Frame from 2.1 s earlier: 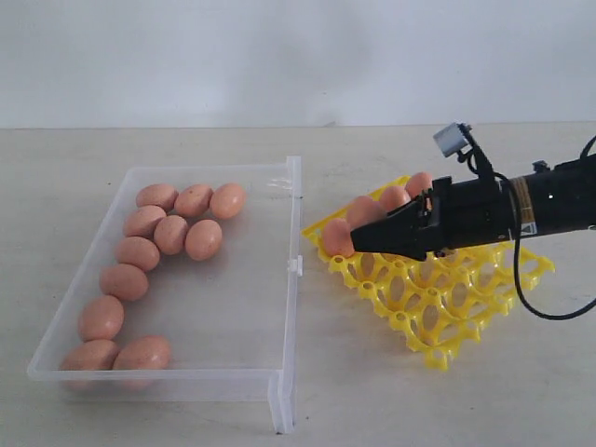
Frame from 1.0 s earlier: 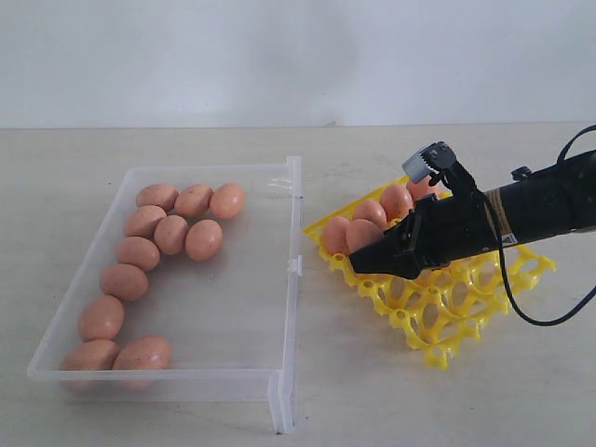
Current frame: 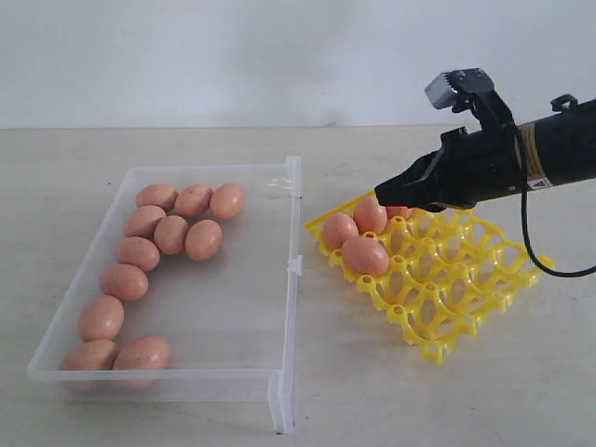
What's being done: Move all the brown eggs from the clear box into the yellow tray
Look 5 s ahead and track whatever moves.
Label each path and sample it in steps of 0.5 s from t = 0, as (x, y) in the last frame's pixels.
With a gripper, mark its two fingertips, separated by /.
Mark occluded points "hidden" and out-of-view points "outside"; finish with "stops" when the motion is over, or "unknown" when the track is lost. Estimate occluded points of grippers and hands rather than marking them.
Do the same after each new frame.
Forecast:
brown egg: (203, 239) (203, 239) (203, 239) (203, 239) (203, 239) (203, 239) (202, 239) (208, 244) (264, 212) (354, 168) (405, 210)
robot's right gripper: (377, 195)/(386, 191) (376, 211)/(376, 211) (128, 148)/(128, 148) (191, 128)/(191, 128) (188, 203)/(203, 195) (192, 214)/(233, 215) (185, 230)/(224, 235) (186, 230)/(225, 235) (140, 218)/(187, 211) (488, 96)/(535, 96) (403, 196)/(421, 193)

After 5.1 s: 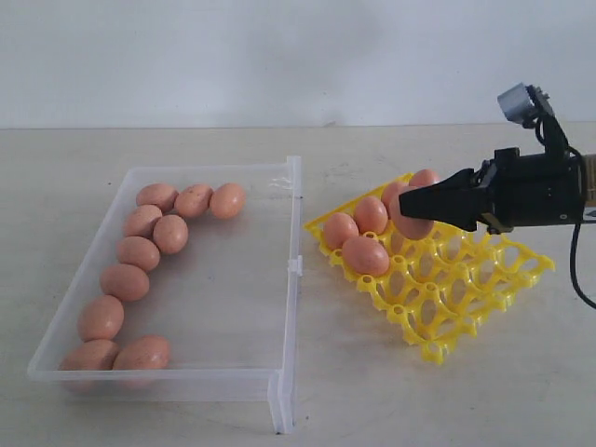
brown egg: (412, 215) (405, 219) (400, 222) (396, 226) (393, 230) (395, 236) stops
robot's right gripper: (403, 201)/(422, 198) (395, 210)/(416, 201) (397, 218)/(419, 208) (381, 224)/(404, 211) (380, 227)/(407, 212) (381, 196)/(413, 183) (237, 182)/(237, 182) (229, 164)/(229, 164) (184, 159)/(223, 153) (213, 161)/(254, 177) (215, 178)/(255, 193)

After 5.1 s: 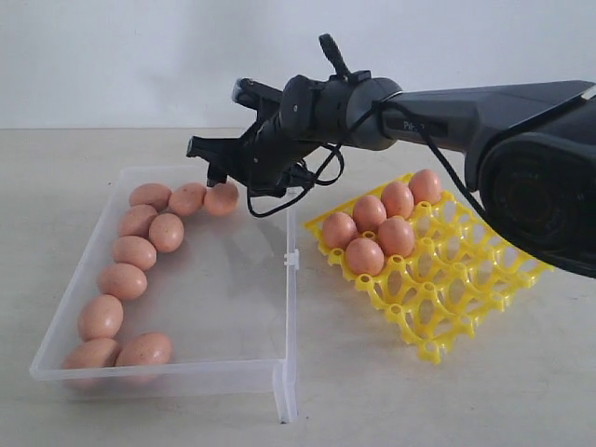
brown egg: (166, 233) (166, 233) (169, 232) (180, 229) (189, 226) (193, 222) (196, 145) hidden (470, 194) (434, 194) (424, 199)
robot's right gripper: (213, 180)/(254, 191) (128, 191)/(175, 175) (122, 221)/(169, 207) (158, 225)/(202, 212) (171, 240)/(206, 228) (174, 237)/(211, 225) (135, 165)/(182, 153) (573, 39)/outside (475, 149)/(491, 151) (414, 206)/(435, 200) (412, 206)/(435, 197)

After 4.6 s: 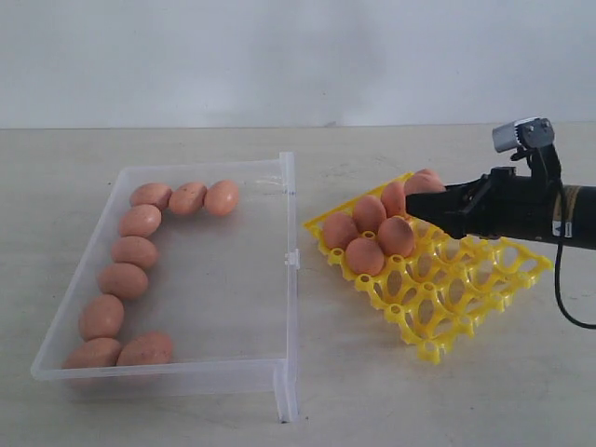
brown egg: (425, 195) (423, 201) (422, 207) (423, 212) (424, 218) (424, 218) (424, 218) hidden hidden hidden hidden
robot's right gripper: (412, 203)/(434, 195) (411, 212)/(434, 203) (409, 210)/(434, 201) (402, 193)/(436, 185) (386, 83)/(387, 83) (186, 155)/(186, 155) (74, 260)/(78, 251) (85, 278)/(102, 239) (109, 279)/(131, 246) (114, 288)/(136, 256) (118, 308)/(146, 264)

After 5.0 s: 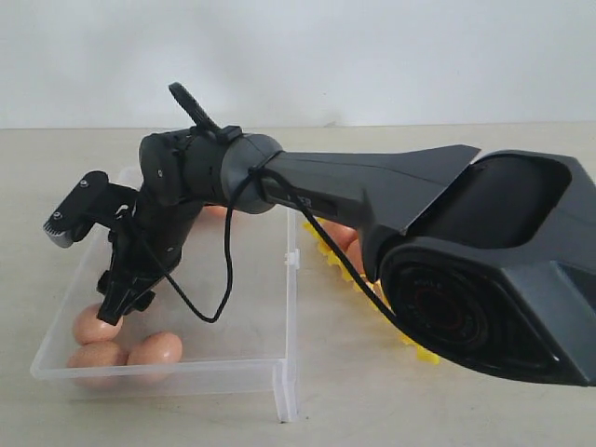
brown egg: hidden hidden hidden hidden (507, 122) (464, 165) (448, 184) (449, 191) (453, 205) stops
brown egg: hidden hidden (137, 247) (135, 259) (133, 271) (131, 282) stops
robot's right gripper: (118, 308)/(146, 264) (118, 295)/(139, 262) (87, 193)/(131, 173) (559, 92)/outside (486, 159)/(504, 153) (444, 205)/(459, 195) (441, 198)/(456, 186) (439, 198)/(457, 188) (437, 195)/(456, 185) (455, 75)/(474, 64) (159, 176)/(159, 176)

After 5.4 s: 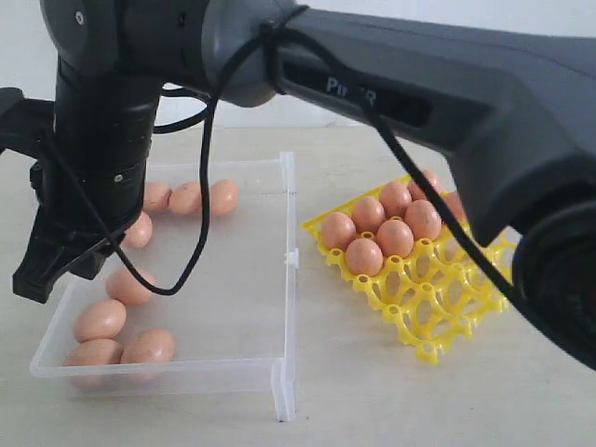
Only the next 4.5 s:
brown egg: (130, 286) (130, 286) (134, 284) (135, 260) (164, 227) (304, 158) (443, 89) (398, 219) (399, 245) (392, 263)
robot's right gripper: (80, 272)/(84, 267) (100, 292)/(131, 240) (115, 287)/(139, 238) (129, 284)/(153, 252) (88, 226)/(124, 199) (80, 193)/(134, 175) (408, 92)/(464, 99) (377, 227)/(405, 210) (387, 269)/(402, 255) (386, 272)/(404, 254)

